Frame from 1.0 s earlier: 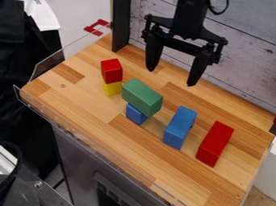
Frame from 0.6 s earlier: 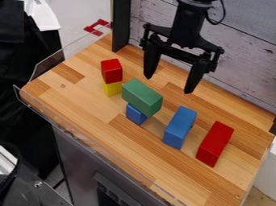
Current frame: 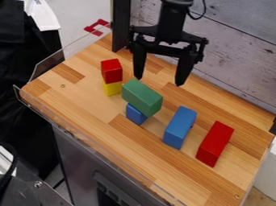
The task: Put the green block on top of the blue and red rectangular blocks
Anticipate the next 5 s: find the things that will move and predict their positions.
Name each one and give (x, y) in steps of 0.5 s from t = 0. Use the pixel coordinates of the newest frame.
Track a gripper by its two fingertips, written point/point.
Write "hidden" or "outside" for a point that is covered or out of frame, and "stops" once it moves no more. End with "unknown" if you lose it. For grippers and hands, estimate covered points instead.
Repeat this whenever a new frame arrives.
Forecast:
green rectangular block: (142, 97) (142, 97) (142, 97) (142, 97) (142, 97) (142, 97) (142, 97) (139, 97) (147, 79) (190, 98) (214, 114)
black robot gripper: (138, 79)/(179, 85) (144, 89)/(179, 85) (141, 87)/(174, 78) (140, 92)/(170, 80) (138, 96)/(166, 83) (137, 100)/(163, 86) (138, 105)/(161, 92) (136, 106)/(155, 94) (146, 89)/(163, 77) (190, 109)/(207, 94) (216, 126)/(231, 109)

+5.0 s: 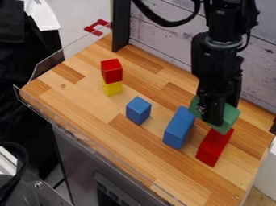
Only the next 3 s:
green rectangular block: (214, 114) (213, 119) (212, 125) (209, 126) (204, 126) (200, 128) (201, 129)
black robot gripper: (216, 126)/(231, 109) (215, 131)/(229, 114) (214, 136)/(228, 120) (210, 138)/(225, 121) (205, 138)/(220, 121) (201, 139)/(216, 123) (202, 141)/(217, 124)

